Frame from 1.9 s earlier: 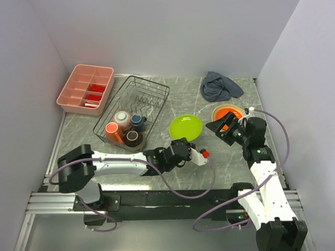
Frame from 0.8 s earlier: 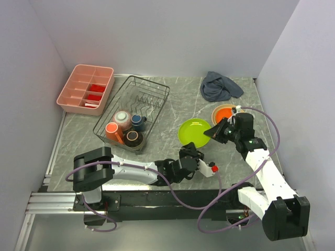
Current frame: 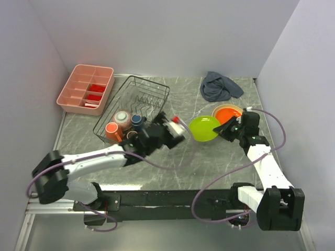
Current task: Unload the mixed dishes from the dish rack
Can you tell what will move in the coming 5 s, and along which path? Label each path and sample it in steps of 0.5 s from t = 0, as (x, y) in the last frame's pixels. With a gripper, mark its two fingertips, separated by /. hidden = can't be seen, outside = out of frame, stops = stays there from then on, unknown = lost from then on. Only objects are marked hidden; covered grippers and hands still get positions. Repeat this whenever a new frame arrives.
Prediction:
lime green plate: (205, 128) (218, 124) (231, 120) stops
robot's left gripper: (166, 118)/(179, 134) (124, 112)/(142, 118) (119, 114)/(137, 118) (119, 113)/(137, 118) (119, 113)/(137, 118) (124, 114)/(142, 119) (124, 98)/(141, 99) (126, 95)/(138, 96) (130, 88)/(140, 90) (133, 91)/(138, 92) (135, 91)/(136, 91)
robot's right gripper: (215, 130)/(215, 130) (234, 124)/(234, 124) (241, 126)/(242, 127) (240, 122)/(243, 129) (235, 119)/(242, 127) (222, 112)/(234, 121) (210, 123)/(223, 129) (208, 132)/(222, 136) (208, 133)/(221, 137) stops

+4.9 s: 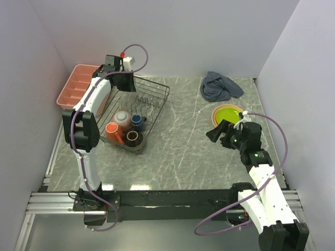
clear glass plate: (130, 99) (129, 98) (128, 97) (129, 100) (144, 110) (165, 121) (183, 128) (187, 133) (187, 134) (192, 128) (222, 120)
robot's left gripper: (134, 91)/(136, 91) (136, 90)/(137, 90) (136, 89)/(137, 89) (137, 91)/(137, 91) (156, 106)/(156, 107) (175, 130)/(175, 130) (190, 142)/(190, 143) (195, 148)/(195, 149) (194, 148)/(195, 151) (182, 134)/(189, 152) (138, 115)/(154, 126)
robot's right gripper: (207, 133)/(220, 138) (207, 133)/(220, 139) (206, 133)/(219, 137) (206, 133)/(218, 138) (204, 132)/(216, 138) (204, 129)/(216, 135) (203, 126)/(214, 132) (196, 130)/(205, 135) (199, 135)/(199, 135) (203, 131)/(203, 131) (228, 123)/(228, 123)

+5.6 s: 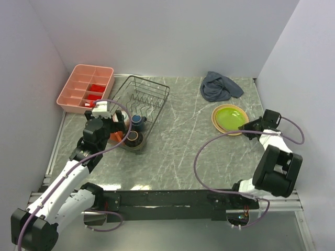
clear glass plate: (125, 98) (125, 98) (125, 98) (125, 98) (125, 98) (125, 98) (125, 98) (124, 94) (124, 89) (135, 95) (159, 113)
robot's left gripper: (103, 115)/(123, 115) (102, 114)/(122, 114) (105, 114)/(124, 115) (114, 107)/(132, 108) (115, 93)/(129, 91) (124, 92)/(133, 89) (130, 93)/(132, 92) (128, 90)/(129, 90) (126, 82)/(127, 82) (142, 90)/(143, 90) (170, 117)/(171, 118)
robot's right gripper: (240, 128)/(240, 128) (240, 121)/(243, 126) (239, 115)/(247, 128) (223, 107)/(238, 116) (217, 125)/(231, 132) (215, 131)/(229, 137) (215, 131)/(229, 138) (214, 131)/(228, 137) (213, 131)/(227, 137) (209, 130)/(222, 136) (206, 130)/(218, 136)

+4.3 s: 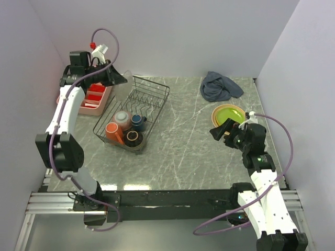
clear glass plate: (124, 86) (147, 105) (171, 122) (185, 131) (192, 134) (192, 133) (212, 123) (228, 117) (231, 118) stops
robot's left gripper: (127, 81)/(127, 81) (160, 106)/(160, 106) (180, 131)/(181, 132) (193, 142)/(193, 143) (198, 147)/(198, 148) (195, 140)/(199, 153) (161, 118)/(176, 132) (108, 115)/(127, 117) stops
robot's right gripper: (211, 130)/(224, 136) (206, 131)/(219, 136) (206, 127)/(218, 133) (202, 126)/(213, 133) (201, 132)/(206, 135) (205, 135)/(205, 135) (220, 128)/(220, 128) (239, 124)/(239, 124) (244, 125)/(244, 125) (247, 125)/(247, 125) (241, 123)/(241, 124)

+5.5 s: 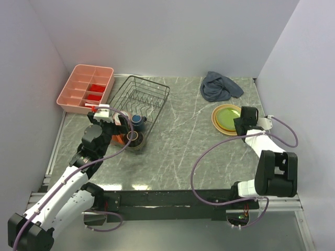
dark blue mug: (138, 123) (138, 123) (138, 123) (138, 123) (138, 123) (138, 123) (139, 123) (140, 120) (146, 115) (153, 114) (160, 116)
robot's left gripper: (108, 114)/(127, 116) (109, 115)/(129, 117) (118, 117)/(136, 117) (122, 118)/(139, 115) (130, 115)/(148, 114) (131, 120)/(147, 121) (134, 122)/(146, 123) (130, 116)/(142, 116) (131, 111)/(143, 110) (147, 115)/(155, 111) (156, 117)/(161, 112)
robot's right gripper: (238, 121)/(240, 128) (235, 115)/(241, 128) (221, 116)/(235, 126) (208, 129)/(221, 136) (203, 135)/(217, 140) (202, 136)/(215, 141) (201, 136)/(215, 141) (197, 136)/(210, 140) (189, 133)/(198, 133) (178, 124)/(183, 121) (166, 117)/(168, 114)

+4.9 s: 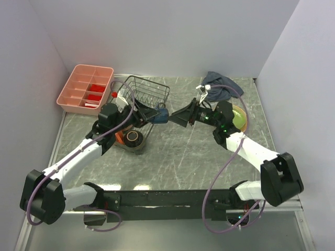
dark blue mug: (160, 116) (161, 116) (166, 112) (178, 109) (196, 109) (203, 111) stops
robot's left gripper: (155, 117)/(160, 112) (157, 118)/(160, 112) (148, 120)/(155, 113) (118, 119)/(135, 115) (113, 124)/(131, 122) (112, 125)/(130, 123) (114, 128)/(132, 126) (111, 125)/(130, 123) (102, 128)/(122, 125) (103, 132)/(122, 129) (107, 133)/(122, 130)
robot's right gripper: (168, 117)/(171, 114) (162, 118)/(162, 118) (162, 120)/(163, 120) (176, 105)/(177, 105) (193, 112)/(194, 112) (199, 113)/(199, 113) (195, 114)/(205, 112) (196, 105)/(213, 104) (191, 123)/(207, 123) (189, 126)/(203, 125) (188, 127)/(202, 126)

